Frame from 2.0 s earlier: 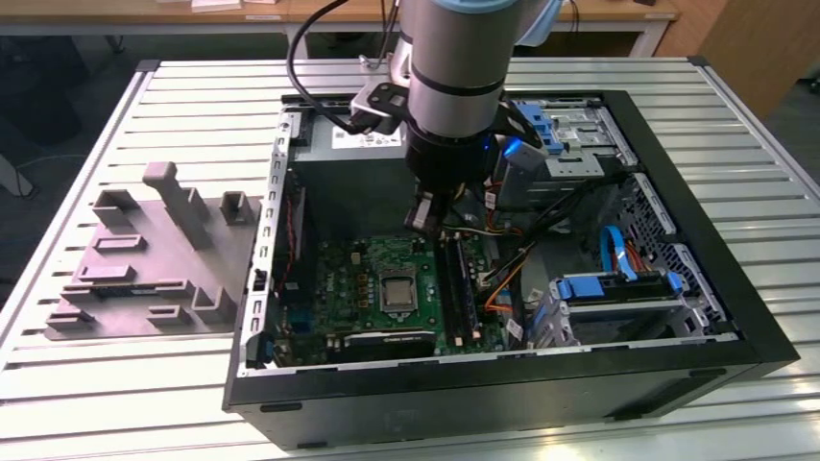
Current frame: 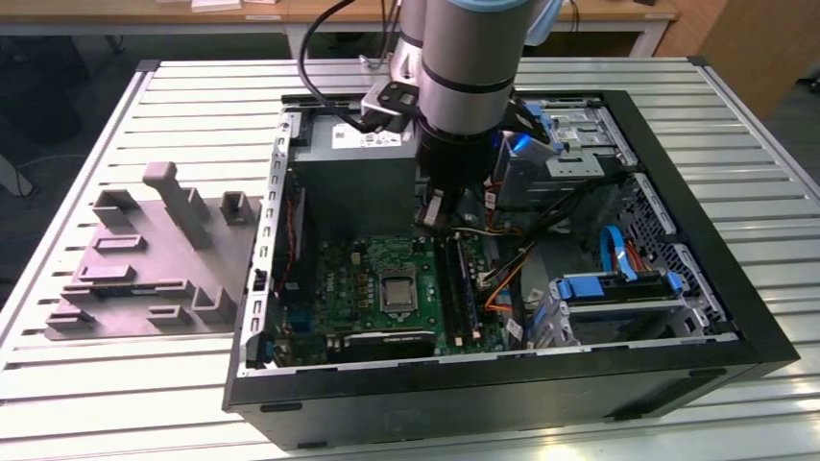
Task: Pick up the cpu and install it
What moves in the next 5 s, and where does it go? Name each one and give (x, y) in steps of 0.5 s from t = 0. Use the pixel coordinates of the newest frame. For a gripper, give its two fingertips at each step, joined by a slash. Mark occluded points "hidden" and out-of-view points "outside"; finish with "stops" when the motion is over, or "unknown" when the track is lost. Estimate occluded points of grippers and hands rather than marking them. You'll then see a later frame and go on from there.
gripper: (444, 239)/(444, 239) (443, 233)/(442, 233) (438, 232)/(438, 233) (433, 233)/(433, 233) (432, 238)/(432, 238) (432, 244)/(432, 244) stops

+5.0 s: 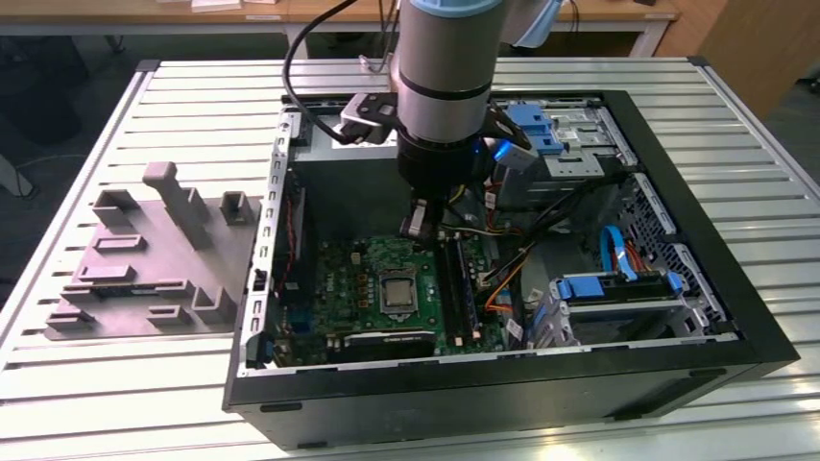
gripper: (431, 249)/(431, 249) (431, 251)/(431, 252) (431, 253)/(431, 254) (431, 258)/(431, 258) (431, 260)/(431, 260) (432, 261)/(432, 261) stops

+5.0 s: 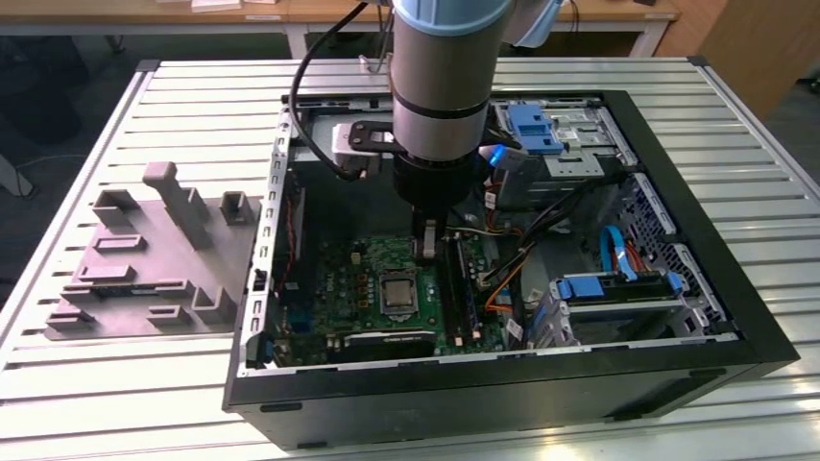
gripper: (430, 267)/(430, 267) (430, 267)/(430, 267) (430, 269)/(430, 269) (430, 273)/(430, 274) (431, 279)/(431, 279) (431, 282)/(431, 283) (431, 288)/(431, 288) (432, 291)/(432, 292) stops

